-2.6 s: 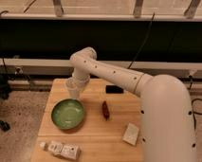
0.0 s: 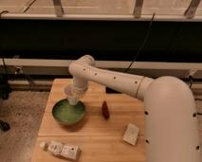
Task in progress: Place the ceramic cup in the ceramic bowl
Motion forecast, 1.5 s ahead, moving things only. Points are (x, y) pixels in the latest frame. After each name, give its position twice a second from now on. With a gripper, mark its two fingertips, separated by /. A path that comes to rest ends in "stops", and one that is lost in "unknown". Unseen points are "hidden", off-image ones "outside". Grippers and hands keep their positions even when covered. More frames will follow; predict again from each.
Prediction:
white cup: (72, 94) (70, 95) (70, 104) (67, 111)
robot's right gripper: (82, 105)/(72, 96) (78, 104)/(73, 99) (81, 109)/(66, 98) (81, 111)/(63, 99)

